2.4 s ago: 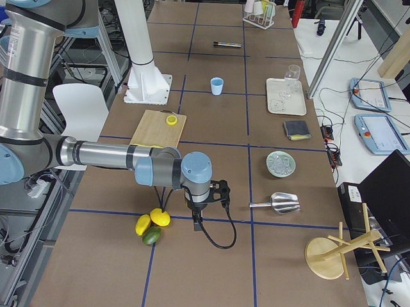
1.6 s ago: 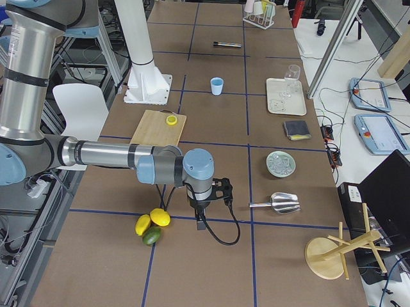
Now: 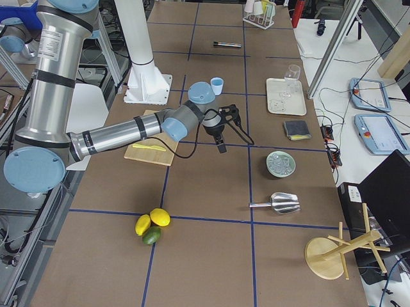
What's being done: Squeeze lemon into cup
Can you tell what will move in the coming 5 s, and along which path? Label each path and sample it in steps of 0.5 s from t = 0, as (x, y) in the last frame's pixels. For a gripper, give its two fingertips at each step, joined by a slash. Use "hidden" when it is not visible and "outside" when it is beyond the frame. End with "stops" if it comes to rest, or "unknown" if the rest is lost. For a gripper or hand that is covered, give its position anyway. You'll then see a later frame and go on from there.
lemon slice: hidden hidden (172, 119) (172, 119) (172, 119) (172, 119) (172, 119) (172, 119) (173, 119) (174, 116) (182, 107)
lemon slice: hidden hidden (172, 120) (172, 120) (172, 120) (172, 120) (172, 120) (172, 120) (173, 120) (174, 118) (181, 109)
robot's right gripper: (218, 135)/(223, 151) (200, 117)/(202, 131) (188, 105)/(187, 117) (182, 102)/(180, 114) (179, 111)/(178, 123) (177, 115)/(175, 126) (174, 115)/(172, 126) (171, 117)/(170, 127) (171, 117)/(170, 125) (172, 116)/(171, 123) (176, 107)/(174, 115)

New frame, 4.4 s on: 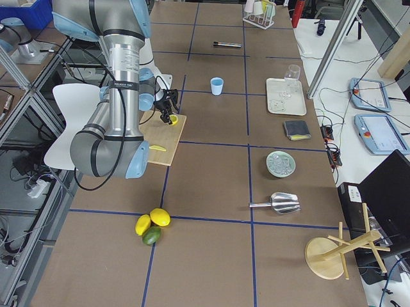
lemon slice: (173, 118) (180, 108) (188, 99) (197, 90) (206, 81) (212, 77) (214, 79) (215, 81) (217, 82) hidden hidden
lemon slice: (173, 120) (180, 110) (187, 101) (188, 96) (186, 93) stops
robot's right gripper: (172, 116)/(171, 124) (175, 109)/(174, 117) (183, 99)/(182, 104) (199, 82)/(198, 83) (207, 76)/(206, 77) (213, 73)/(213, 74) (219, 74)/(219, 75) (218, 76)/(218, 78) (217, 69)/(216, 78) (221, 71)/(222, 82) (237, 92)/(242, 103)

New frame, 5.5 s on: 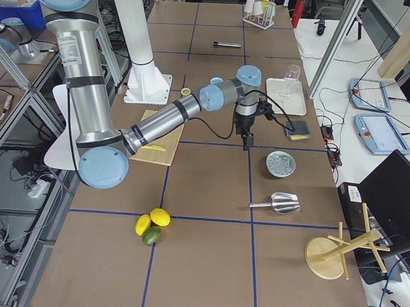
metal muddler with black tip: (227, 44) (227, 44) (227, 44) (227, 44) (227, 44) (227, 43) (228, 43) (228, 42) (232, 38) (236, 36) (233, 45)
robot's left gripper: outside (245, 2)/(240, 8) (240, 20)/(238, 26) (239, 33)/(238, 38) (237, 42)/(236, 47) (236, 44)/(235, 49) (235, 45)/(235, 49) (236, 45)/(235, 47) (240, 41)/(238, 43) (246, 33)/(244, 34) (244, 33)/(241, 33)
robot's right gripper: (238, 136)/(245, 150) (219, 174)/(224, 193) (207, 184)/(210, 205) (203, 186)/(206, 208) (202, 188)/(204, 210) (202, 189)/(204, 210) (202, 189)/(204, 211) (202, 189)/(204, 211) (201, 190)/(203, 212) (198, 193)/(199, 215) (196, 195)/(197, 218)

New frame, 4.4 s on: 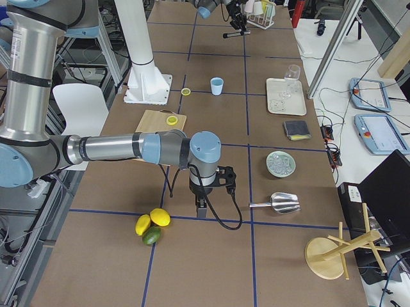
metal muddler with black tip: (236, 34) (233, 43) (230, 52) (226, 61) (222, 69) (221, 74) (223, 74) (230, 67) (237, 60) (241, 53) (236, 47)
robot's left gripper: (246, 35)/(243, 36) (246, 30)/(242, 31) (238, 46)/(233, 46) (231, 59)/(226, 60) (229, 63)/(224, 64) (228, 71)/(224, 72) (228, 72)/(224, 73) (232, 61)/(228, 62) (243, 52)/(240, 53) (251, 49)/(248, 51) (250, 44)/(247, 47)
robot's right gripper: (199, 192)/(200, 214) (196, 195)/(197, 217) (196, 198)/(196, 220) (196, 199)/(196, 222) stops

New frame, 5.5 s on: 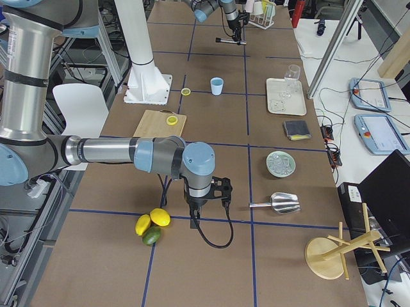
robot's left gripper: (241, 43)/(240, 46) (235, 43)/(234, 46) (234, 47)/(234, 49) (234, 46)/(234, 50) (240, 33)/(238, 41) outside/(246, 7) outside outside outside outside outside
robot's right gripper: (196, 201)/(195, 224) (197, 200)/(196, 224) (198, 199)/(197, 223) (198, 199)/(197, 222) (198, 199)/(197, 223) (198, 199)/(197, 223) (197, 201)/(196, 224) (200, 196)/(200, 219) (203, 193)/(203, 215) stops

